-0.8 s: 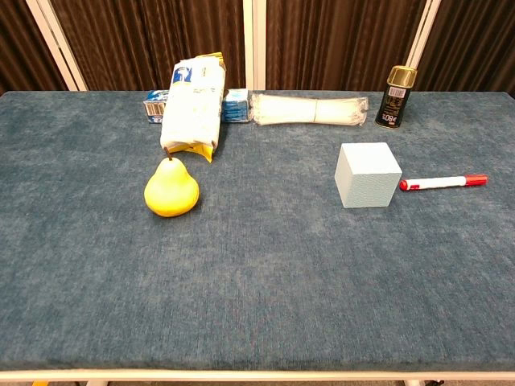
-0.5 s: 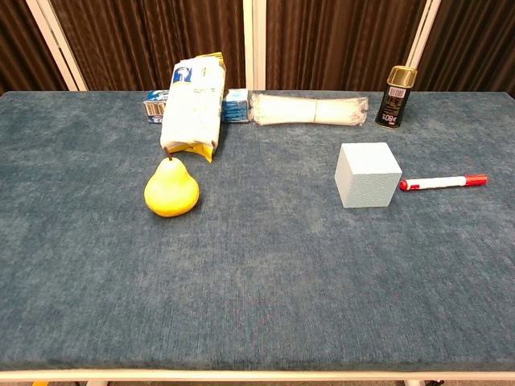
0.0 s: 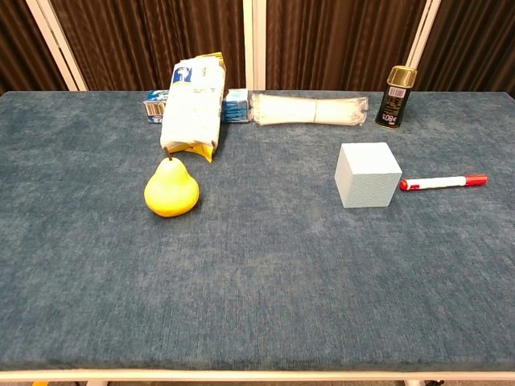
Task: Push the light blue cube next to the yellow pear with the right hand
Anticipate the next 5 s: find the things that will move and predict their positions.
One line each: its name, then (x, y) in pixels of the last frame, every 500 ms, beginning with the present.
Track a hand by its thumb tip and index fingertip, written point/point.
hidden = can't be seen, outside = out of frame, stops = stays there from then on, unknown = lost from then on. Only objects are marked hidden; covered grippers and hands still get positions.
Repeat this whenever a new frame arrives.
light blue cube: (367, 175) (367, 175) (367, 175) (367, 175) (367, 175) (367, 175) (348, 175) (278, 186) (283, 187) (236, 199) (198, 209)
red and white marker: (443, 183) (443, 183) (443, 183) (443, 183) (441, 181) (468, 162) (408, 165) (338, 169) (362, 167) (310, 181) (291, 188)
yellow pear: (171, 189) (171, 189) (171, 189) (171, 189) (171, 189) (171, 189) (171, 189) (171, 189) (171, 189) (162, 188) (154, 187)
right hand: outside (513, 159)/(507, 124) (477, 187)/(458, 159) (450, 191)/(440, 172) (445, 188)/(441, 176) (476, 167)/(472, 158) (414, 170)/(410, 161) (347, 174)/(340, 164) (372, 173)/(365, 163) (318, 187)/(311, 177) (299, 194)/(292, 183)

